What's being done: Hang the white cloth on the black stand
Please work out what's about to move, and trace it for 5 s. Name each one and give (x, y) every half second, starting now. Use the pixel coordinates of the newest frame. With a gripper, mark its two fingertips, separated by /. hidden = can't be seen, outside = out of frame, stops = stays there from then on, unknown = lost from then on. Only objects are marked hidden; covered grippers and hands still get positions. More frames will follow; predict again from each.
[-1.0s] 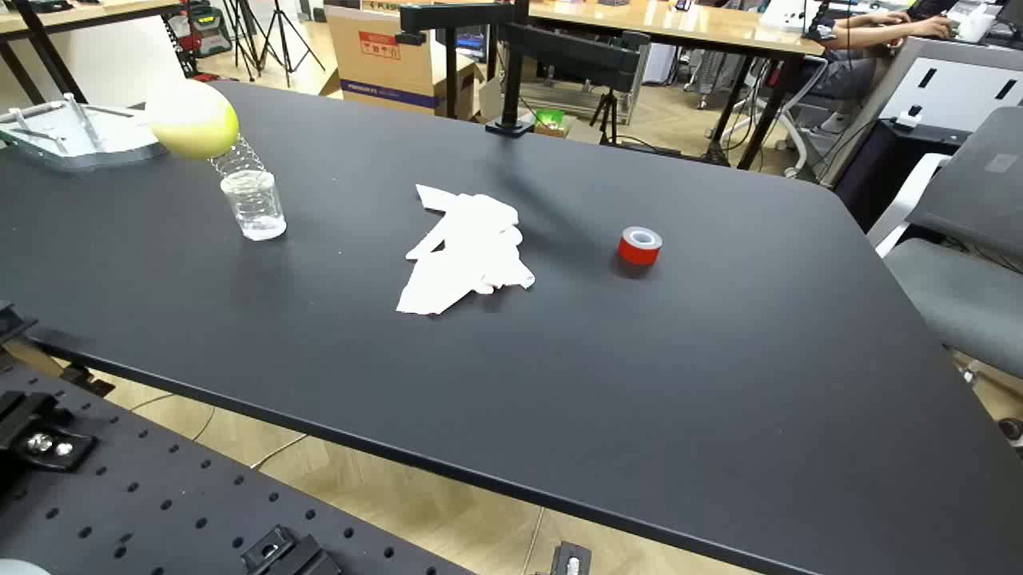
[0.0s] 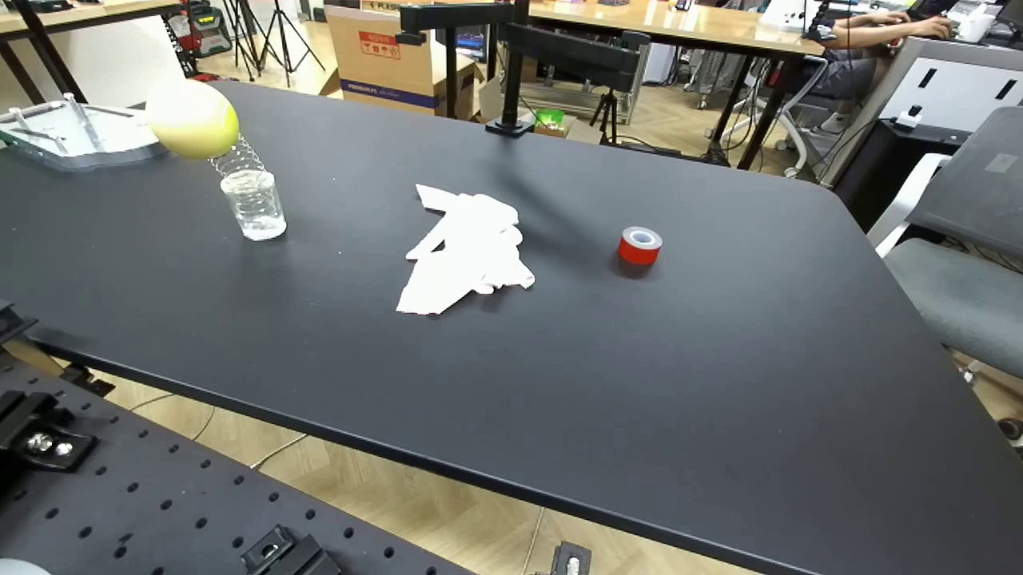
white cloth: (468, 249) (468, 249) (468, 249) (468, 249) (468, 249) (468, 249) (468, 249) (468, 249) (468, 249) (468, 239) (450, 163)
gripper: outside outside outside outside/(440, 1) (549, 45)/(461, 54) (555, 144)/(478, 158) (515, 194)/(444, 205) (508, 222)/(446, 227) (496, 226)/(470, 227) (484, 212)/(483, 212) (457, 90)/(456, 90)

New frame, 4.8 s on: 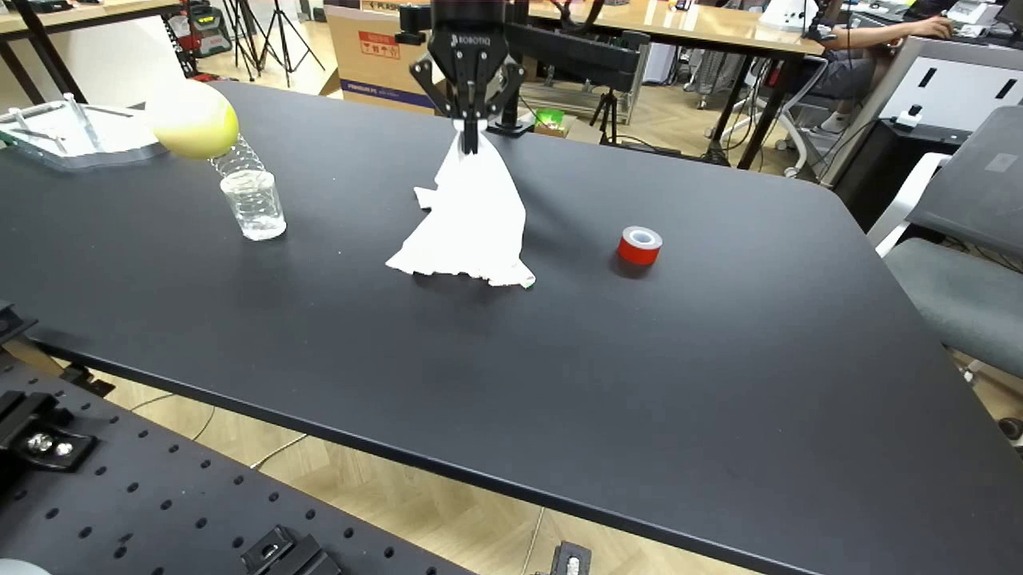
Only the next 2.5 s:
white cloth: (468, 220) (423, 77) (425, 56) (431, 44) (434, 38) (430, 49)
gripper: (471, 155)/(470, 155) outside outside outside outside outside

